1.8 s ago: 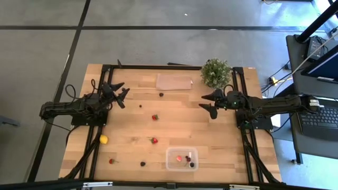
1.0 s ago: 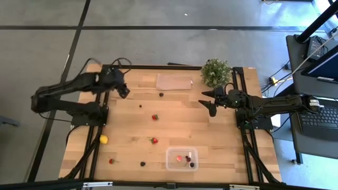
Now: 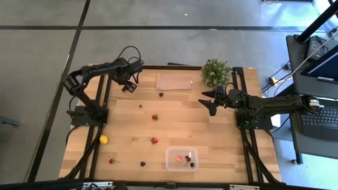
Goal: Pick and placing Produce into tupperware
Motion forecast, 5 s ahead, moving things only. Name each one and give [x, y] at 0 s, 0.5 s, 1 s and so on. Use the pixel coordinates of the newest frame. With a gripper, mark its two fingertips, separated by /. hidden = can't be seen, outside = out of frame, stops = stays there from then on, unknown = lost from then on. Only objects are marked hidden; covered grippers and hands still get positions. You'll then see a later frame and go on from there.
robot's left gripper: [119, 83]/[124, 87] [121, 85]/[127, 89] [121, 86]/[127, 90] [121, 86]/[126, 90] [121, 87]/[127, 90] [120, 90]/[126, 93] [120, 90]/[126, 93] [122, 91]/[125, 93] [124, 91]/[127, 93] [141, 103]/[143, 104] [169, 116]/[168, 118]

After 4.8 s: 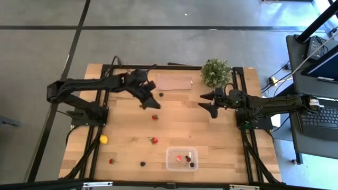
pink raspberry: [179, 158] [179, 158] [179, 158] [181, 160] [182, 162] [184, 165] stops
robot's left gripper: [161, 107]/[161, 108] [172, 136]/[172, 139] [184, 150]/[185, 154] [181, 154]/[181, 158] [179, 153]/[179, 158] [179, 152]/[179, 157] [166, 121]/[167, 128] [147, 93]/[149, 99] [140, 96]/[141, 98] [141, 100]/[143, 101] [141, 99]/[144, 103]

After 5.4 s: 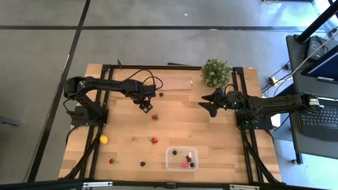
robot's left gripper: [140, 100]/[144, 105] [139, 102]/[143, 105] [140, 104]/[144, 107] [141, 104]/[144, 107] [141, 103]/[145, 106] [140, 104]/[144, 107] [140, 104]/[144, 107] [140, 105]/[143, 108] [139, 106]/[142, 108] [139, 107]/[141, 108] [142, 107]/[143, 108]

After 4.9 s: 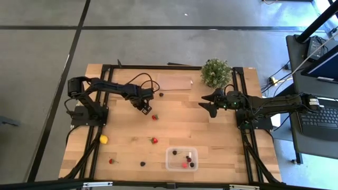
robot's left gripper: [139, 107]/[141, 108] [158, 106]/[158, 107] [177, 131]/[177, 132] [184, 154]/[184, 156] [181, 156]/[181, 157] [182, 153]/[182, 158] [181, 139]/[181, 149] [170, 100]/[173, 109] [160, 88]/[164, 94] [159, 91]/[161, 98] [161, 91]/[163, 98]

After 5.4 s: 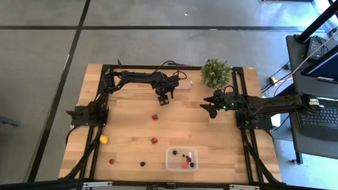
robot's left gripper: [161, 91]/[163, 98] [161, 93]/[163, 97] [161, 94]/[162, 96] [171, 99]/[172, 102] [192, 132]/[192, 135] [183, 148]/[183, 152] [178, 153]/[178, 156] [176, 152]/[176, 155] [177, 151]/[178, 156] [174, 136]/[175, 140] [169, 116]/[170, 125]

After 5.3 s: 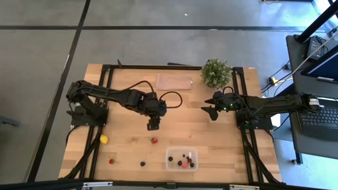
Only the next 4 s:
robot's left gripper: [159, 108]/[160, 119] [157, 109]/[156, 117] [157, 112]/[156, 119] [157, 113]/[156, 120] [157, 116]/[156, 123] [156, 118]/[156, 122] [160, 116]/[160, 120] [185, 126]/[184, 130] [193, 149]/[192, 155]

